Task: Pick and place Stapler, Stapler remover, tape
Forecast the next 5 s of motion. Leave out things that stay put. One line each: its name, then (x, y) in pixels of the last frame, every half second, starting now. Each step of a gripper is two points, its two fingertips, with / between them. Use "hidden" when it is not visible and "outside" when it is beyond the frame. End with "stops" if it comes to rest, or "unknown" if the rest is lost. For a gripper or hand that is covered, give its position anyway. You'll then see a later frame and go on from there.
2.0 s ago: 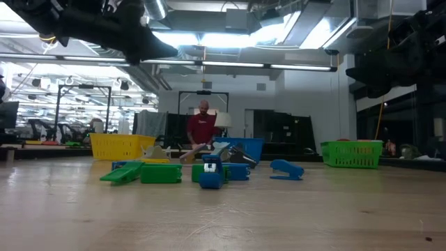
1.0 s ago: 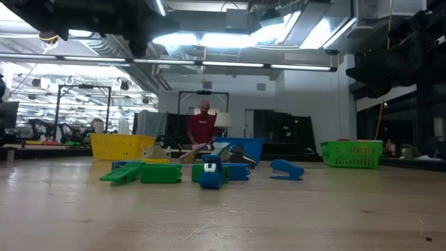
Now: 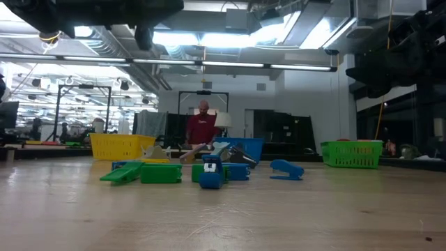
robot's left gripper: (184, 5)/(184, 5) (192, 15)/(192, 15) (215, 52)/(215, 51) (206, 94)/(207, 93) (199, 138)/(199, 139) (198, 144)/(198, 144) (202, 144)/(201, 143) (205, 152)/(204, 152) (204, 152)/(204, 152) (200, 131)/(199, 130) (195, 145)/(187, 148)

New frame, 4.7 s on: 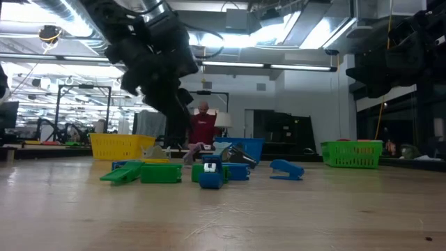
pink stapler: (194, 153) (195, 153) (195, 153) (198, 147) (204, 118) (199, 91) (173, 100) (155, 100) (137, 116) hidden hidden
robot's left gripper: (193, 130)/(189, 128) (195, 149)/(187, 152) (197, 159)/(190, 161) (195, 158)/(193, 158) (205, 117)/(205, 117) (196, 93)/(196, 92) (171, 108)/(171, 108) (151, 103)/(152, 103) (131, 117)/(133, 117) (129, 140)/(130, 141) (137, 144)/(140, 144)

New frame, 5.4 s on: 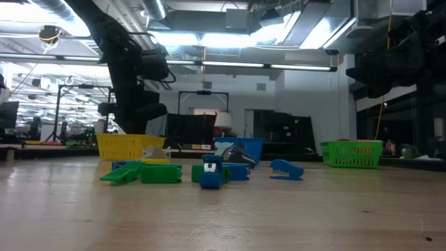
gray metal staple remover: (160, 154) (160, 154) (160, 154) (160, 154) (160, 154) (160, 154) (160, 153) (161, 151) (162, 143) (162, 139) (160, 154)
robot's left gripper: (136, 143)/(141, 144) (145, 128)/(152, 128) (174, 108)/(176, 106) (175, 96)/(174, 92) (162, 124)/(160, 123) (150, 138)/(149, 137) (150, 148)/(149, 148) (153, 157)/(153, 157) (154, 149)/(154, 149) (157, 136)/(157, 136) (159, 145)/(159, 145)

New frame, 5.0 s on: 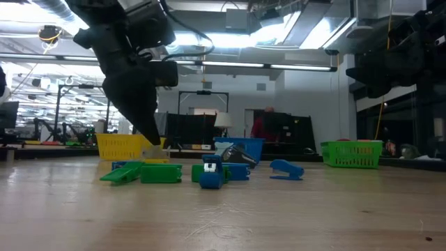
beige tape dispenser: (153, 153) (152, 155) (152, 155) (152, 155) (156, 155) (159, 155) (157, 135) (147, 105) hidden hidden hidden
gray metal staple remover: (160, 154) (160, 155) (160, 155) (160, 155) (163, 155) (175, 156) stops
yellow stapler: (153, 162) (153, 162) (153, 162) (153, 162) (158, 162) (162, 162) stops
robot's left gripper: (159, 145)/(159, 145) (140, 138)/(139, 133) (133, 151)/(134, 147) (132, 158)/(134, 154) (143, 170)/(144, 172) (144, 170)/(144, 171) (148, 147)/(148, 148) (143, 105)/(146, 105) (129, 133)/(133, 134) (132, 141)/(138, 143) (142, 129)/(149, 131)

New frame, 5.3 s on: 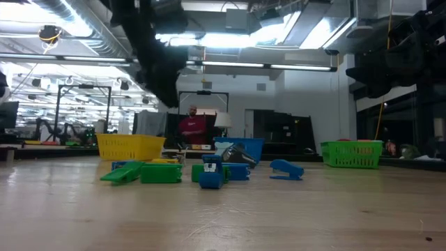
robot's left gripper: (172, 108)/(178, 108) (188, 98)/(190, 96) (185, 99)/(193, 95) (172, 115)/(181, 112) (168, 119)/(178, 115) (168, 119)/(179, 115) (166, 130)/(177, 127) (165, 130)/(177, 127) (164, 133)/(176, 130) (159, 150)/(171, 149) (161, 156)/(168, 156)

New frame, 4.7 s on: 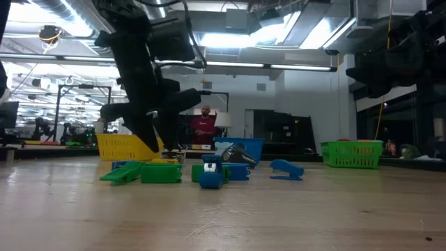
gray metal staple remover: (176, 156) (177, 156) (177, 153) (176, 130) (176, 107) (174, 100) (170, 103) (164, 107) (137, 119) hidden hidden
robot's left gripper: (158, 152)/(171, 151) (169, 156)/(171, 156) (174, 148)/(175, 148) (178, 117)/(178, 117) (172, 96)/(173, 96) (169, 95)/(170, 95) (167, 98)/(167, 98) (161, 103)/(161, 103) (133, 114)/(133, 114) (130, 127)/(131, 127) (128, 126)/(132, 128)

